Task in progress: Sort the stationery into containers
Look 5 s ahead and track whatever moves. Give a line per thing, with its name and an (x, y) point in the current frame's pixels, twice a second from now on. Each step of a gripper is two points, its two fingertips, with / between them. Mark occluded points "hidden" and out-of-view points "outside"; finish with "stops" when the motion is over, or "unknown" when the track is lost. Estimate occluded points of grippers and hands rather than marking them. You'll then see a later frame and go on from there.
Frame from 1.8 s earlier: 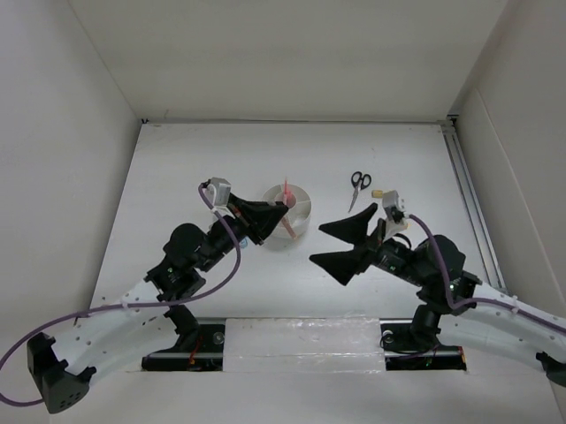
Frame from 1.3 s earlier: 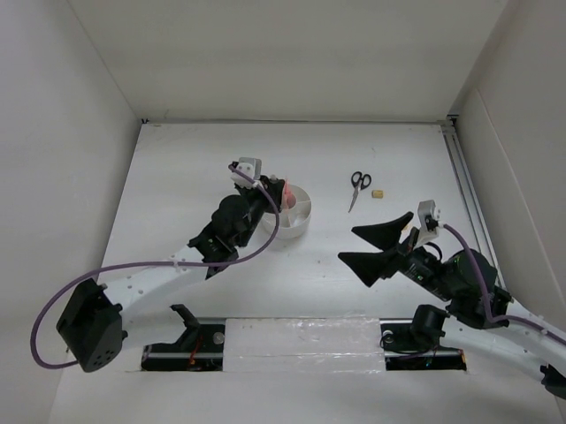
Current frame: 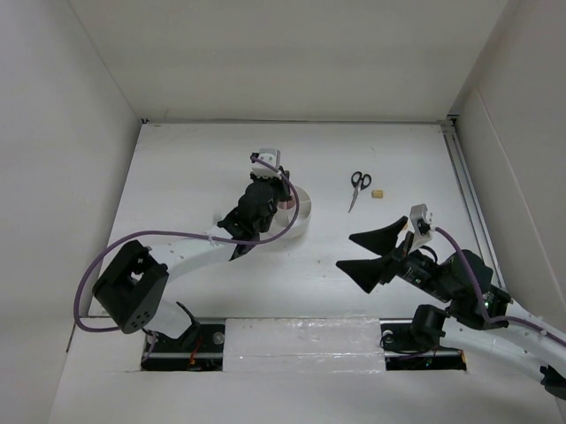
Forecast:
robot's left gripper: (283, 170)/(286, 170) (283, 175)/(285, 176) (279, 179)/(285, 179) (264, 181)/(296, 182) (239, 198)/(270, 190) (232, 212)/(264, 203) (181, 222)/(211, 208) (191, 223)/(223, 214) stops
robot's right gripper: (336, 261)/(348, 236) (336, 261)/(348, 236) (336, 262)/(348, 237) (338, 248)/(351, 228) (339, 177)/(346, 165) (340, 153)/(363, 154) (378, 167)/(403, 185) (373, 160)/(386, 185) (379, 179)/(386, 202) (379, 187)/(383, 205) (379, 187)/(383, 203)

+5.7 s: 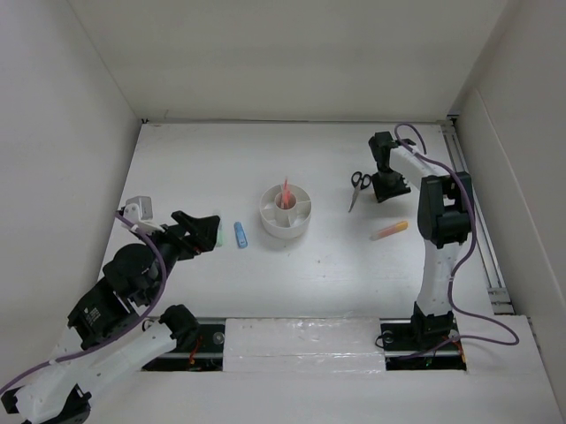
yellow eraser: hidden (378, 194) hidden (310, 164) (301, 183) (299, 188) (299, 189) (300, 192) (300, 196) stops
robot's right gripper: (380, 194)/(383, 202) (381, 197)/(383, 201) (350, 157)/(354, 160) (306, 169)/(310, 168) (297, 190)/(300, 188) (297, 192)/(301, 190) (298, 193)/(303, 191) (298, 196)/(305, 194) (296, 194)/(307, 190) (316, 172)/(344, 169) (389, 189)/(413, 209)

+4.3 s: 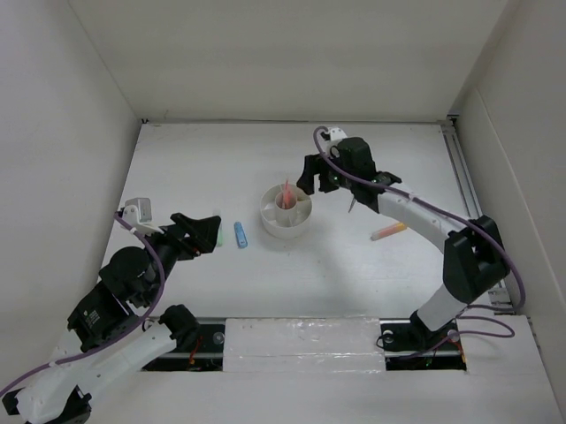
orange highlighter: (389, 231) (389, 231) (389, 231) (389, 231) (389, 231) (390, 230) (393, 230) (391, 214) (372, 194) (344, 184) (320, 182)
robot's right gripper: (299, 183)/(320, 177) (360, 173)/(388, 186) (408, 205)/(428, 230) (399, 211)/(414, 230) (392, 221)/(403, 236) (393, 224)/(401, 233) (396, 227)/(400, 232) (393, 209)/(398, 214) (379, 178)/(385, 181) (344, 175)/(351, 175) (314, 178)/(319, 175)

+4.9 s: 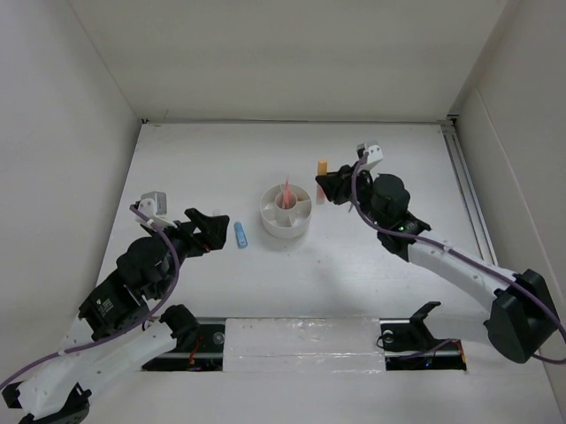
orange highlighter: (321, 182) (312, 184) (304, 187) (301, 191) (300, 193) (300, 194) (302, 196) (302, 199) (303, 201) stops
robot's left gripper: (196, 221)/(228, 216) (197, 221)/(228, 216) (197, 221)/(229, 217) (199, 221)/(231, 218) (201, 220)/(233, 218) stops
robot's right gripper: (317, 176)/(323, 174) (303, 179)/(309, 175) (300, 184)/(305, 179) (296, 189)/(300, 184) (295, 191)/(298, 186) (297, 189)/(300, 184) (298, 194)/(301, 189) (299, 196)/(302, 192) (301, 201)/(304, 197) (300, 202)/(305, 196) (299, 206)/(311, 189)

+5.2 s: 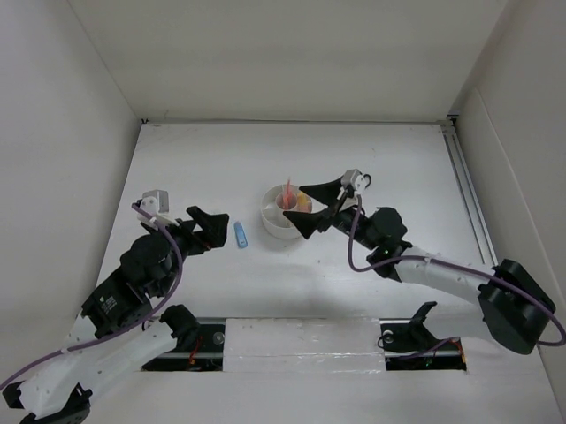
robot's left gripper: (194, 220)/(227, 214) (164, 230)/(192, 213) (166, 229)/(195, 212) (163, 230)/(190, 213) (153, 235)/(177, 216) stops
robot's right gripper: (285, 209)/(301, 186) (232, 208)/(251, 199) (235, 236)/(253, 227) (225, 234)/(244, 224) (205, 225)/(224, 217) (208, 231)/(227, 224) (209, 230)/(225, 223) (214, 226)/(221, 223) (215, 227)/(223, 224) (216, 230)/(225, 227) (218, 237)/(224, 233)

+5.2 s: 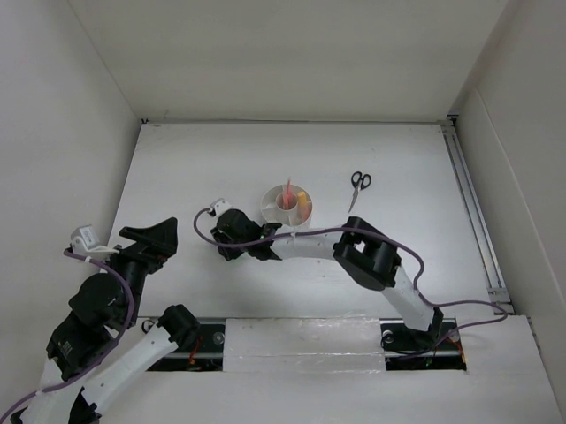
green highlighter: hidden (245, 204) (267, 203) (275, 208) (275, 215) (270, 223) (261, 225) (264, 223) (277, 210) (288, 198) (292, 196)
robot's left gripper: (151, 234)/(174, 217) (151, 234)/(173, 218) (154, 232)/(177, 217) (193, 219)/(220, 213) (241, 213)/(264, 212) (245, 212)/(268, 210) (253, 211)/(268, 209) (263, 208)/(266, 207) (272, 185)/(274, 185) (286, 181)/(290, 181) (298, 181)/(301, 182)
robot's right gripper: (221, 250)/(227, 245) (227, 220)/(231, 215) (266, 205)/(269, 199) (280, 212)/(283, 206) (272, 223)/(278, 218) (267, 232)/(273, 226) (259, 236)/(265, 230) (251, 238)/(274, 219) (311, 219)/(340, 211) (348, 223)/(373, 218) (345, 228)/(372, 222)

